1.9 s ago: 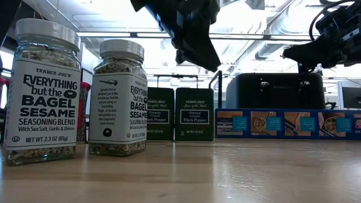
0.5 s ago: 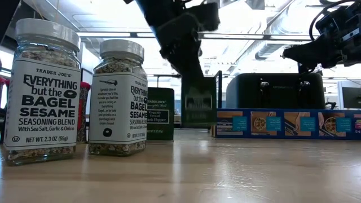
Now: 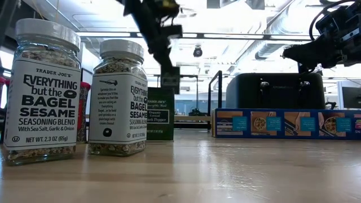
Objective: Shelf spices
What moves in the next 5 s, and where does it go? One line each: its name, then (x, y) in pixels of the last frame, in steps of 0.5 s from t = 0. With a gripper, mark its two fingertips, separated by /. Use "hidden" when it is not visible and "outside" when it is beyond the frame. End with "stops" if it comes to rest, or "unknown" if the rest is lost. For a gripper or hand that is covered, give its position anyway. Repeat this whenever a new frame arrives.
green black pepper tin: (170, 80) (152, 95) hidden hidden hidden hidden hidden hidden hidden hidden hidden
robot's left gripper: (174, 74)/(175, 74) (157, 89)/(157, 89) (152, 96)/(151, 98) (149, 96)/(147, 99) (152, 86)/(150, 89) (171, 50)/(172, 46) (158, 32)/(162, 24) (129, 5)/outside (106, 1)/outside (101, 6)/outside (101, 7)/outside
robot's right gripper: (283, 54)/(283, 54) (283, 54)/(283, 54) (283, 54)/(283, 54) (283, 54)/(283, 54) (283, 54)/(283, 54) (283, 54)/(283, 54) (287, 13)/(287, 13) (245, 8)/(245, 8) (189, 31)/(189, 31) (154, 61)/(151, 67) (154, 96)/(150, 98)

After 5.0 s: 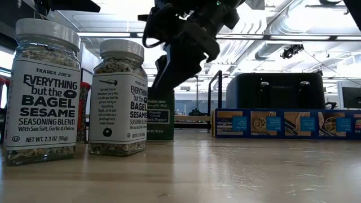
green black pepper tin: (156, 114) (157, 111) (157, 91) (152, 92) (148, 101) (147, 103) stops
robot's right gripper: (154, 96)/(149, 98) (157, 100)/(155, 101) (159, 61)/(161, 63) (150, 85)/(152, 86) (146, 88)/(149, 89) (141, 86)/(144, 86) (140, 86)/(144, 86) (153, 80)/(155, 81) (154, 101)/(155, 101) (151, 101)/(152, 101) (163, 79)/(163, 79)

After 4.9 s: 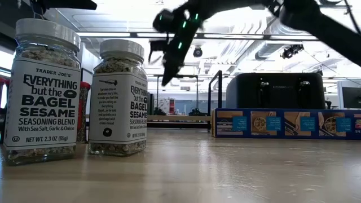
green black pepper tin: hidden hidden hidden hidden hidden hidden hidden (146, 90) (149, 98) (151, 102) (151, 102)
robot's left gripper: (97, 4)/outside (83, 9)/outside (81, 11)/outside outside outside stops
robot's right gripper: (162, 86)/(162, 86) (177, 34)/(177, 34) (206, 59)/(206, 59) (157, 38)/(155, 41) (126, 83)/(121, 86) (122, 91)/(120, 94) (123, 92)/(123, 94) (145, 69)/(147, 71) (147, 86)/(151, 87) (147, 81)/(152, 82) (168, 93)/(170, 93)

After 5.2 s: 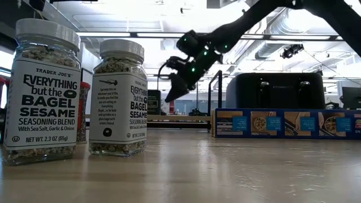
green black pepper tin: (151, 102) (147, 103) (143, 103) stops
robot's left gripper: outside outside outside outside outside outside (112, 5)/outside outside (47, 10)/outside (77, 23)/outside (55, 32)/outside
robot's right gripper: (165, 101)/(166, 101) (158, 98)/(158, 98) (152, 101)/(152, 101) (150, 96)/(150, 96) (146, 89)/(146, 89) (161, 61)/(161, 61) (216, 17)/(216, 17) (226, 18)/(226, 18) (227, 20)/(227, 20) stops

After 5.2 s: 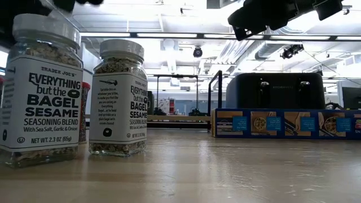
bagel seasoning jar: (42, 91) (42, 91) (29, 91) (66, 15) (152, 36) (169, 75) (165, 92) (163, 97) (161, 101) stops
robot's left gripper: (32, 53)/(67, 13) (34, 74)/(68, 44) (23, 71)/(45, 52) (60, 4)/outside (158, 32)/(163, 26) (169, 66)/(170, 66) (163, 90)/(162, 91) (162, 91)/(161, 92) (162, 89)/(161, 92) (163, 81)/(162, 84) (163, 43)/(165, 44)
robot's right gripper: (227, 21)/(227, 21) (227, 21)/(227, 21) (227, 21)/(227, 21) (226, 19)/(226, 19) (225, 17)/(225, 17) (218, 29)/(218, 29) (216, 32)/(216, 32) (216, 34)/(216, 34) stops

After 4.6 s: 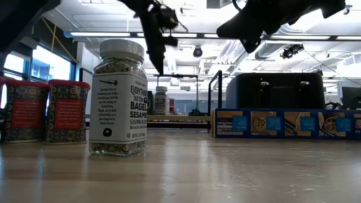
bagel seasoning jar: (119, 98) (119, 98) (119, 98) (117, 98) (120, 89) (138, 69) (174, 76) (165, 94) (161, 98) stops
robot's left gripper: (162, 74)/(163, 76) (156, 29)/(161, 30) outside outside outside outside outside stops
robot's right gripper: (216, 34)/(216, 34) (218, 28)/(218, 28) outside (121, 48)/(90, 65) (117, 63)/(98, 75) (129, 45)/(125, 52) (166, 62)/(168, 64) (157, 85)/(161, 87) (154, 83)/(159, 85) (157, 64)/(161, 67) (159, 87)/(159, 88)

